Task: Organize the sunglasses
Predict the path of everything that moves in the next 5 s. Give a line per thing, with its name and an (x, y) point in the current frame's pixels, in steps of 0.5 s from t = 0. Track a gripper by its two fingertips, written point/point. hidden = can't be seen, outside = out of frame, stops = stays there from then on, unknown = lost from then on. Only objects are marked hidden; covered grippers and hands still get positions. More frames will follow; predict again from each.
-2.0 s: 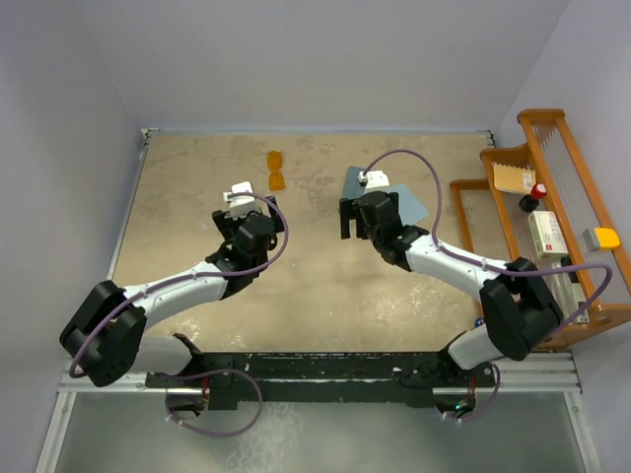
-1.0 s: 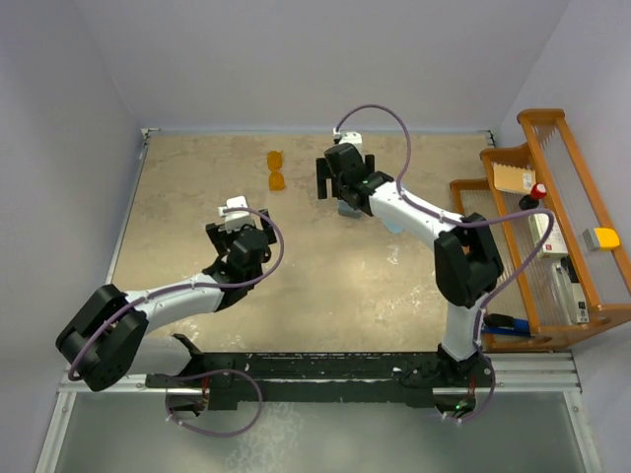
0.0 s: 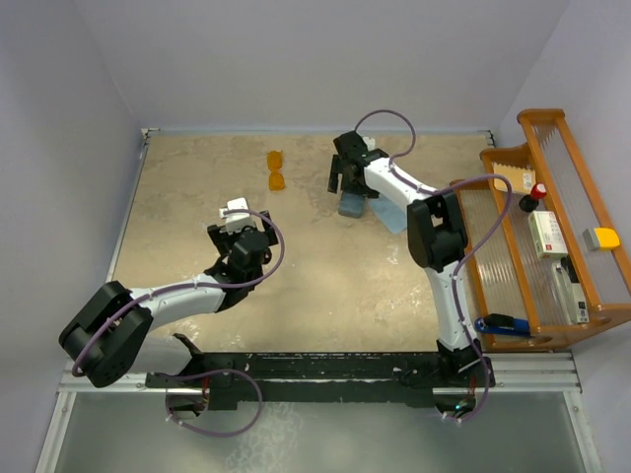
blue-grey glasses case with green lining: (354, 192) (354, 192) (352, 193) (349, 196) (335, 221) (338, 258) (339, 265) (339, 265) (339, 265) (339, 265) (335, 249)
robot's right gripper: (339, 192)/(368, 196) (337, 196)/(365, 200) (341, 197)/(362, 200) (339, 203)/(360, 202) (324, 230)/(345, 223) (332, 266)/(351, 256) (332, 273)/(351, 262) (331, 275)/(350, 263) (332, 275)/(350, 264) (331, 275)/(350, 263) (320, 253)/(338, 240)

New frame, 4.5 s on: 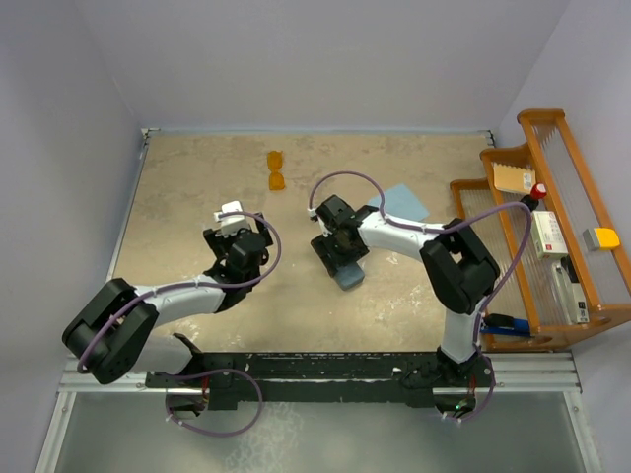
blue-grey glasses case with green lining: (339, 265) (335, 249) (330, 233) (325, 217) (324, 217) (320, 220) (315, 221) (304, 230) (302, 232) (299, 225) (295, 215)
robot's left gripper: (223, 232)/(256, 222) (233, 229)/(263, 220) (249, 215)/(279, 212) (272, 212)/(295, 222) (288, 206)/(296, 225) (306, 210)/(306, 230) (307, 210)/(306, 231) (307, 207)/(306, 228) (306, 208)/(305, 224) (303, 204)/(301, 221) (294, 195)/(291, 216)
robot's right gripper: (331, 274)/(350, 263) (319, 253)/(338, 240) (312, 253)/(326, 237) (321, 234)/(332, 219) (319, 234)/(329, 219) (315, 236)/(324, 223) (311, 240)/(317, 226) (301, 249)/(306, 234) (300, 248)/(305, 233) (302, 240)/(303, 227) (304, 227)/(296, 217)

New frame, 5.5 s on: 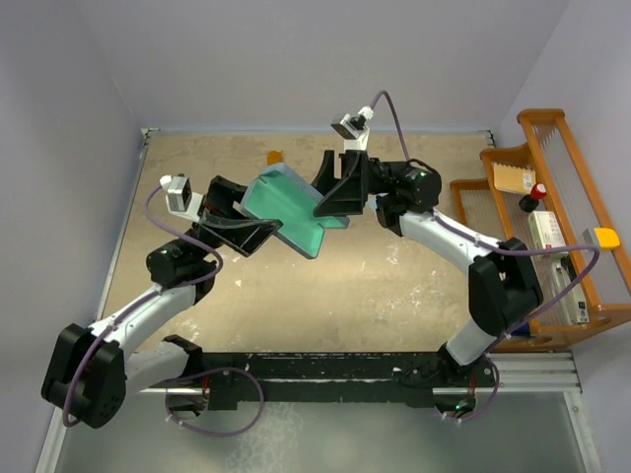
blue-grey glasses case with green lining: (293, 209) (292, 207) (303, 203) (314, 199) (317, 205) (304, 229) (291, 240) (285, 248) stops
robot's left gripper: (287, 198)/(284, 224) (285, 200)/(282, 226) (290, 205)/(292, 236) (276, 193)/(291, 208) (229, 192)/(251, 190) (224, 197)/(246, 192) (224, 199)/(245, 194) stops
robot's right gripper: (311, 211)/(296, 206) (310, 206)/(294, 204) (310, 197)/(295, 198) (340, 184)/(329, 186) (325, 199)/(324, 200) (307, 224)/(313, 224) (288, 236)/(296, 236) (284, 245)/(291, 245) (284, 246)/(291, 245) (283, 242)/(292, 240) (285, 242)/(298, 238)

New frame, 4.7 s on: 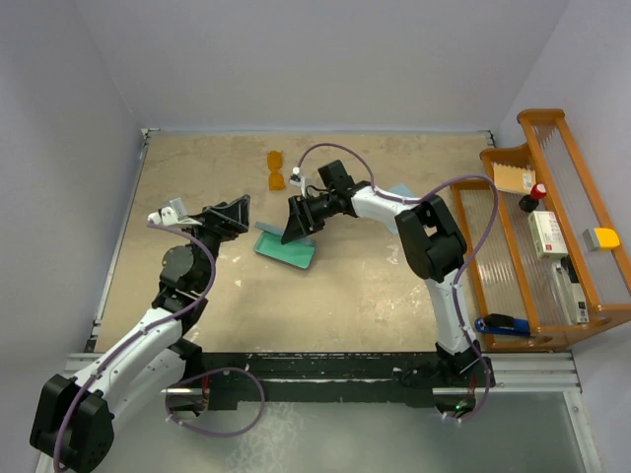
robot's right gripper: (284, 241)/(294, 238) (286, 243)/(299, 238) (305, 227)/(319, 222) (309, 257)/(309, 257) (310, 259)/(310, 259) (309, 250)/(309, 250) (314, 237)/(314, 237) (314, 236)/(314, 236) (322, 253)/(322, 253) (319, 249)/(319, 249) (311, 248)/(311, 248)

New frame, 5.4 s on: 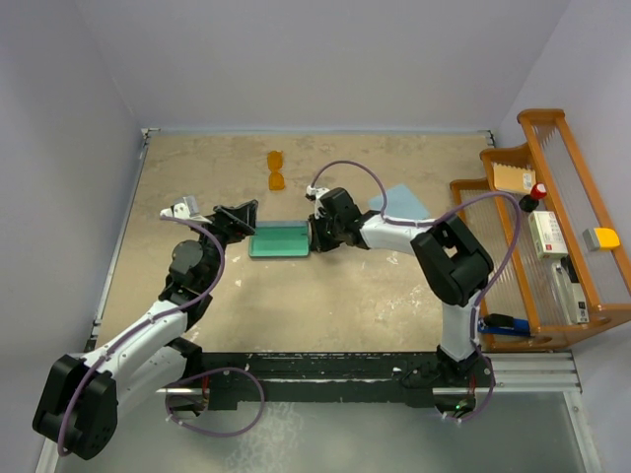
light blue cleaning cloth: (398, 208) (398, 208) (398, 208) (398, 208) (398, 208) (398, 208) (398, 208) (398, 208) (398, 208) (391, 210) (374, 219)
robot's left gripper: (234, 207)/(255, 201) (253, 205)/(273, 202) (287, 215)/(309, 217) (302, 220)/(325, 224) (305, 224)/(327, 228) (307, 221)/(329, 226) (307, 221)/(329, 227) (306, 221)/(329, 226) (305, 218)/(328, 224) (302, 217)/(325, 222) (299, 213)/(324, 218)
robot's right gripper: (312, 248)/(312, 248) (324, 238)/(325, 238) (367, 237)/(370, 237) (393, 227)/(399, 228) (393, 229)/(399, 231) (401, 206)/(408, 209) (385, 203)/(395, 206) (367, 201)/(378, 202) (369, 203)/(375, 203) (367, 205)/(367, 205) (354, 220)/(354, 220)

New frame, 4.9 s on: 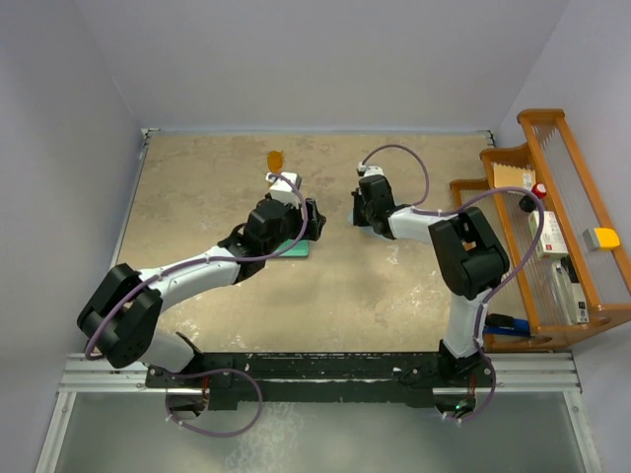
light blue cleaning cloth: (376, 218) (362, 232) (359, 238) (358, 243) stops
robot's left gripper: (300, 214)/(324, 219) (297, 210)/(321, 214) (297, 210)/(321, 214) (297, 213)/(321, 218) (302, 218)/(325, 223) (329, 232)/(351, 239) (330, 233)/(351, 237) (327, 232)/(348, 235) (321, 227)/(343, 230) stops
robot's right gripper: (355, 217)/(355, 217) (343, 243)/(343, 243) (342, 249)/(342, 249) (343, 254)/(346, 253) (355, 241)/(356, 241) (376, 227)/(379, 228) (380, 229)/(382, 229) (376, 219)/(378, 220) (377, 223)/(377, 223) (379, 238)/(379, 238) (374, 249)/(374, 249)

